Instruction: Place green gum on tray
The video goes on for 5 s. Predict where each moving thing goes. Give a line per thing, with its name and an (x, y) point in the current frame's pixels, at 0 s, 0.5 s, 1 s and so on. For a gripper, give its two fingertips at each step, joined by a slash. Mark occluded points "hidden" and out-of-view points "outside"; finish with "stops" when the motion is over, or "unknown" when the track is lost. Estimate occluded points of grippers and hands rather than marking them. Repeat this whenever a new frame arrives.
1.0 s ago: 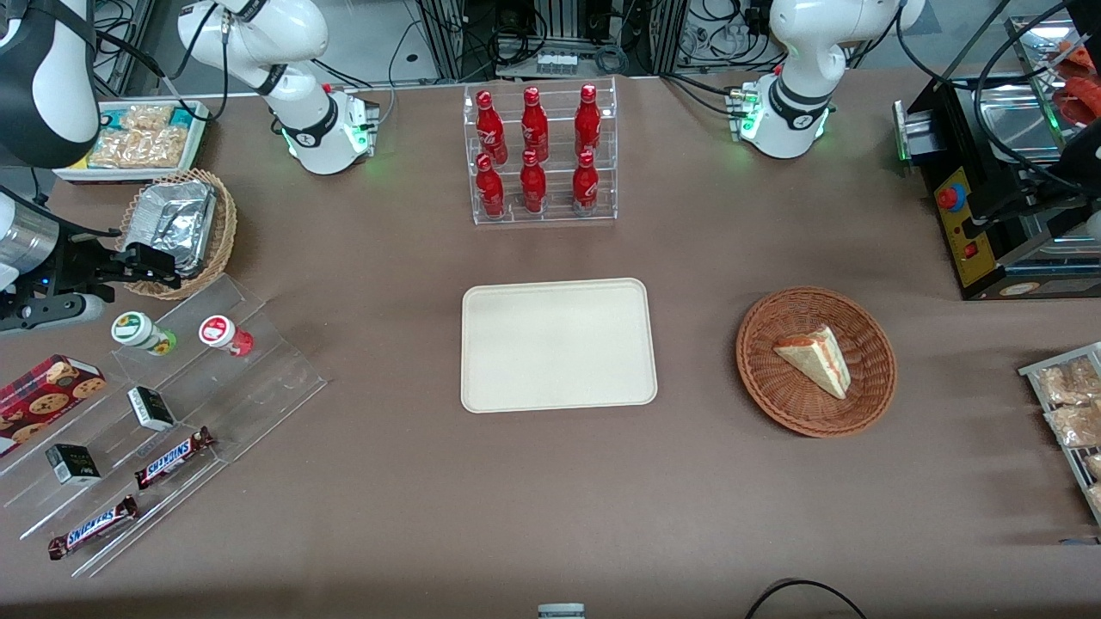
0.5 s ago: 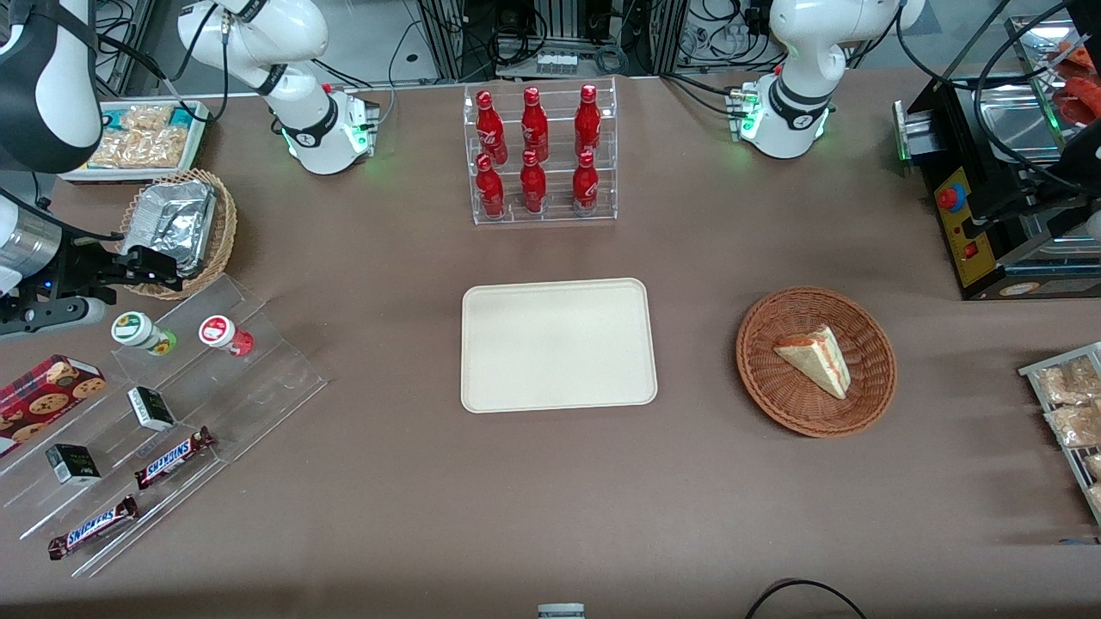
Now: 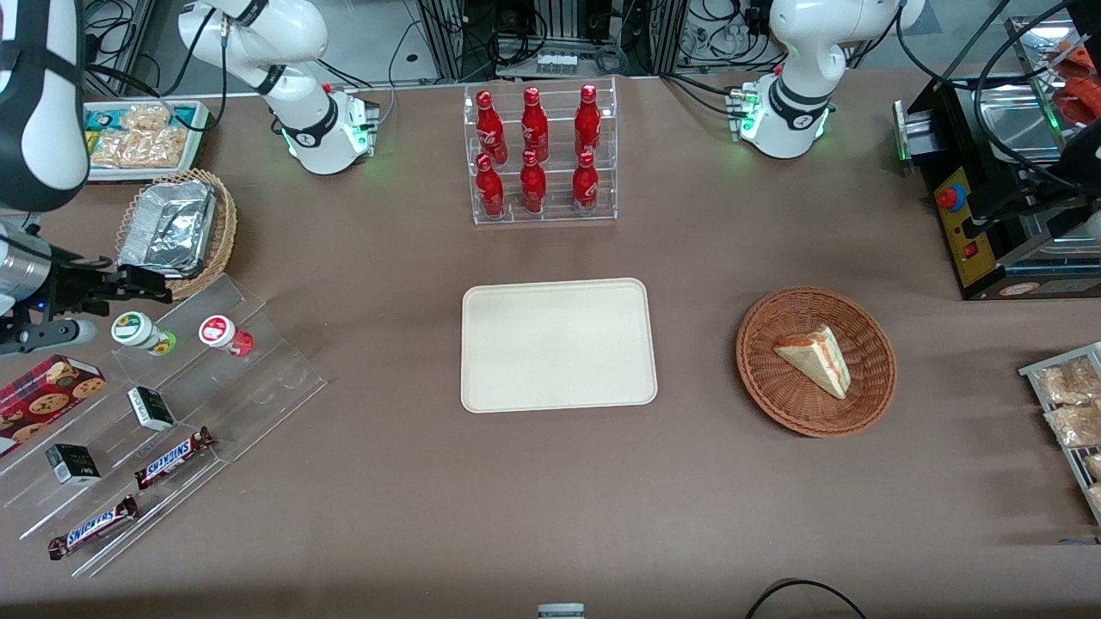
green gum bottle with white lid: (143, 332) (143, 332) (143, 332) (143, 332) (143, 332) (143, 332) (147, 331) (156, 331) (180, 328) (260, 321) hidden
gripper: (110, 311)/(168, 299) (95, 333)/(147, 304) (83, 351)/(130, 311) (86, 352)/(131, 314) (101, 348)/(146, 312) (117, 344)/(159, 312) (129, 342)/(156, 321) (120, 342)/(148, 319) (155, 338)/(183, 315) (235, 328)/(265, 310) (328, 312)/(360, 302)

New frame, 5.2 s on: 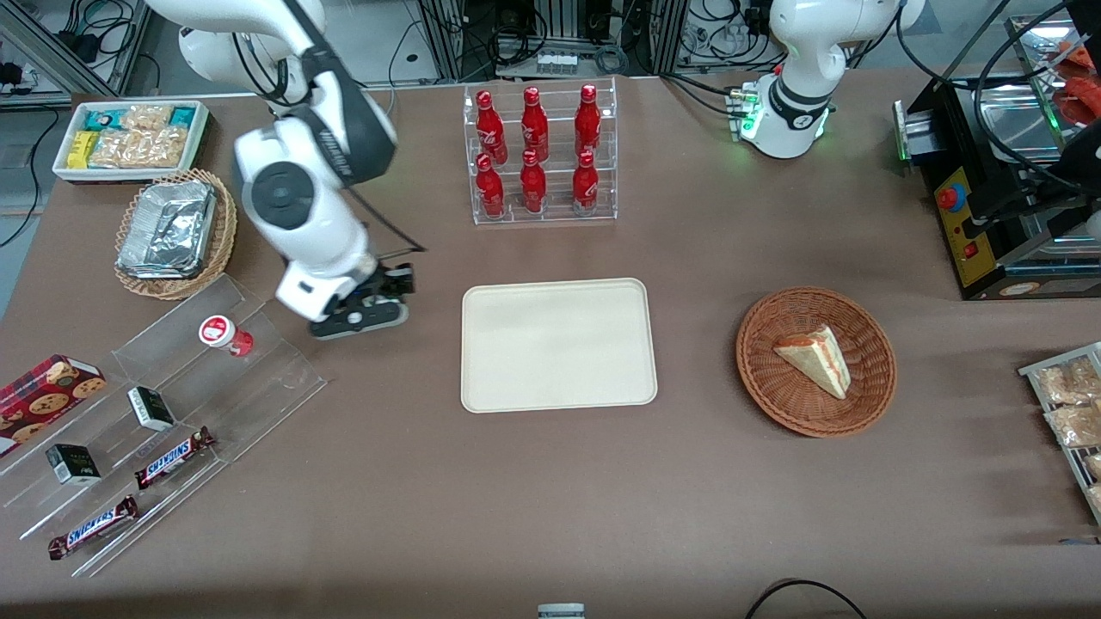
gripper: (369, 306)/(401, 299) (450, 309)/(482, 309) (511, 328)/(541, 330) (535, 334)/(563, 335) (538, 337)/(566, 339) (529, 338)/(574, 338) (527, 339)/(573, 336) (473, 328)/(523, 319) (394, 329)/(448, 317) (291, 333)/(349, 328) (188, 317)/(244, 319)

